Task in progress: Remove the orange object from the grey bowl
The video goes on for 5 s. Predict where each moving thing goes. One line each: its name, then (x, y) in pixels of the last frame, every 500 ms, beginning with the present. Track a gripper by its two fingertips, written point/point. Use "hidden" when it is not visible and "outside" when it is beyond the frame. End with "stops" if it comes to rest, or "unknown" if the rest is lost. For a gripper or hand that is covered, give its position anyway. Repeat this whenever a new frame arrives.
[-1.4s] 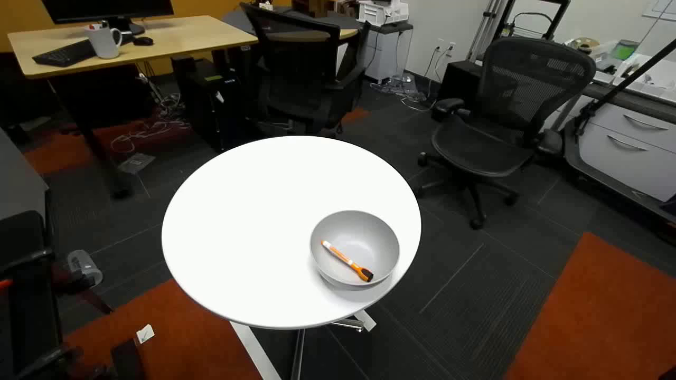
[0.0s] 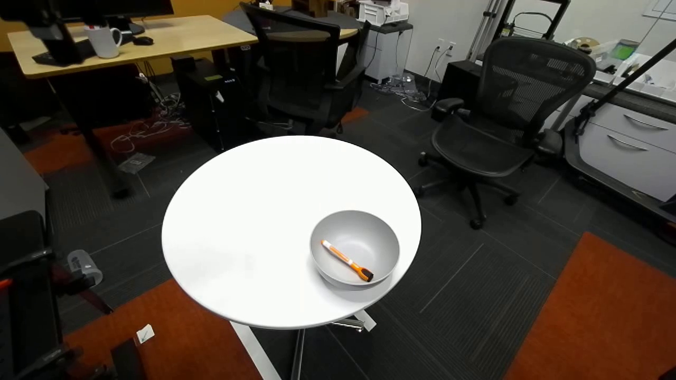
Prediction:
gripper: (80, 60)/(100, 25) (180, 106)/(210, 69) (228, 148)/(269, 111) (258, 180)/(303, 146) (265, 184)/(309, 152) (268, 187)/(312, 154) (303, 203)/(345, 172) (320, 235)/(357, 206) (324, 253)/(358, 227) (330, 255)/(362, 230) (330, 260)/(361, 237)

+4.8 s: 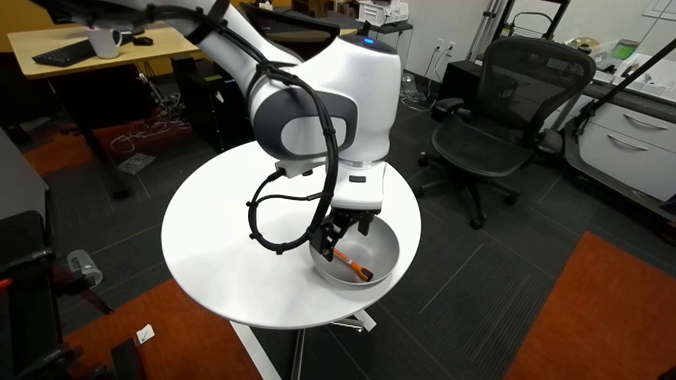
orange marker with black cap: (348, 261) (348, 261) (350, 259) (353, 257) (351, 252) (310, 226) (269, 201) (237, 180) (226, 181) (230, 202) (233, 212)
gripper: (330, 257)/(362, 233) (329, 265)/(360, 242) (334, 268)/(356, 252) (346, 264)/(350, 261) (355, 255)/(359, 251) (340, 216)/(344, 212) (277, 199)/(282, 196) (237, 183)/(241, 180) (226, 186)/(229, 183) (224, 186)/(228, 182) (230, 190)/(244, 173)

